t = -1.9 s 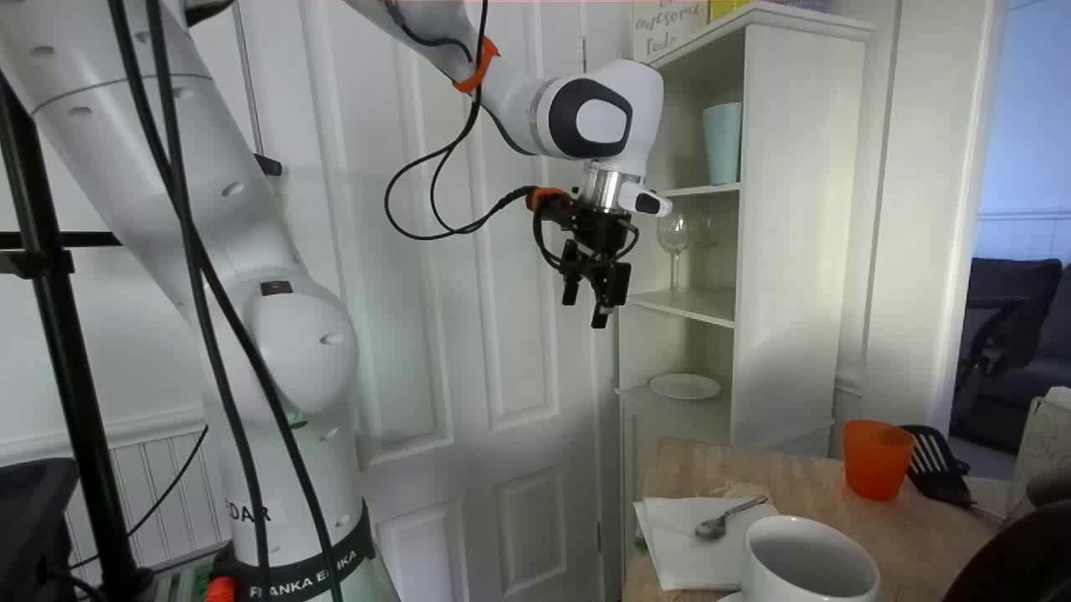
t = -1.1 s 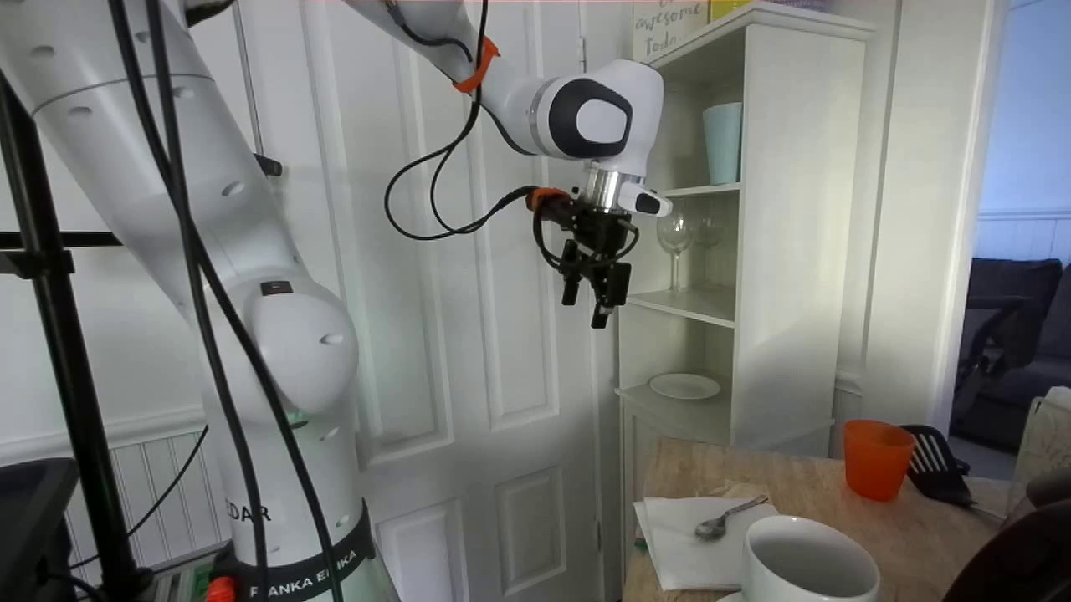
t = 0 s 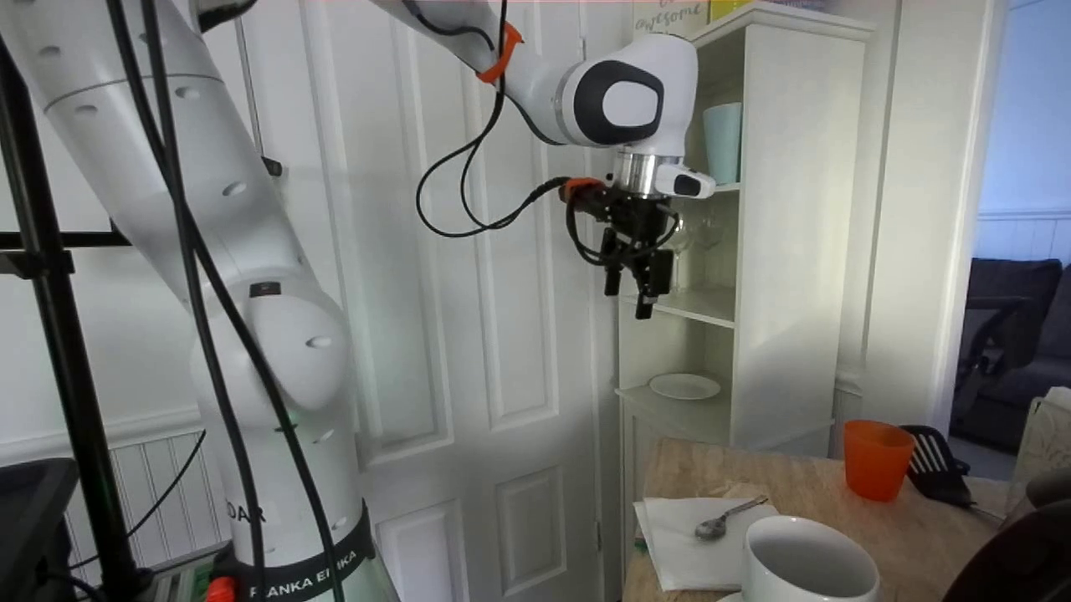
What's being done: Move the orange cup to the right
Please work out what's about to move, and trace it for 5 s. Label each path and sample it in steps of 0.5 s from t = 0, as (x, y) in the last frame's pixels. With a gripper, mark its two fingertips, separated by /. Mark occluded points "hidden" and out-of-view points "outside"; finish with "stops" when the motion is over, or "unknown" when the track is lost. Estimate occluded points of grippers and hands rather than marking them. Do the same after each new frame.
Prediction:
gripper: (643, 317)/(614, 296) (727, 312)/(694, 291) (793, 331)/(752, 310) (838, 362)/(794, 340) (856, 375)/(814, 353) (856, 375)/(814, 353) (862, 393)/(815, 369) (870, 414)/(818, 390) (873, 419)/(818, 395) (867, 429)/(831, 413) (856, 434)/(846, 430)

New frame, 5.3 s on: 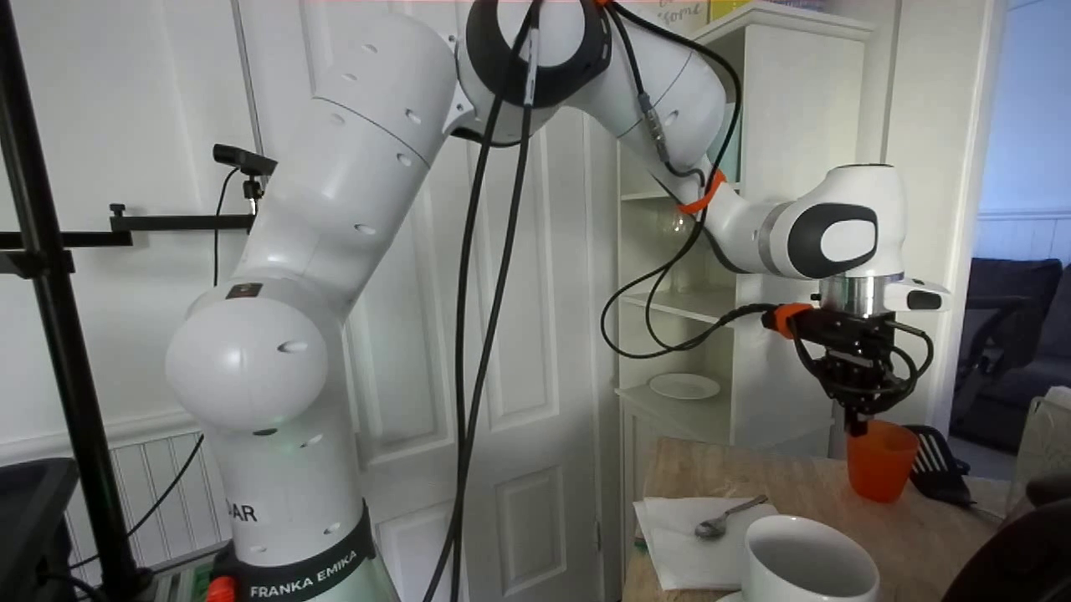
orange cup: (880, 460) (860, 417) (865, 378) (856, 398) (847, 419) (840, 441) (867, 492) (894, 542) (913, 587) (881, 600) hidden
gripper: (857, 432)/(854, 431) (842, 390)/(840, 389) (848, 351)/(847, 350) (857, 333)/(855, 332) (855, 360)/(855, 359) (839, 396)/(840, 394) (892, 501)/(893, 498) (924, 532)/(925, 529) (912, 548)/(913, 545) outside outside

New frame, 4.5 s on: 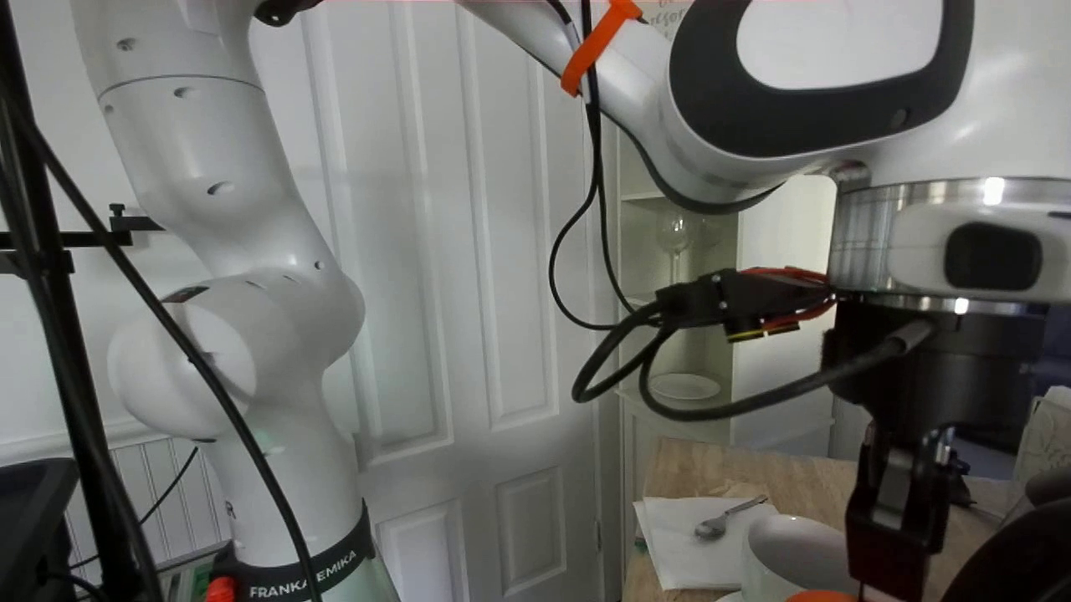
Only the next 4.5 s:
gripper: outside outside outside outside outside outside outside outside (838, 596)/(794, 495) (815, 523)/(754, 442)

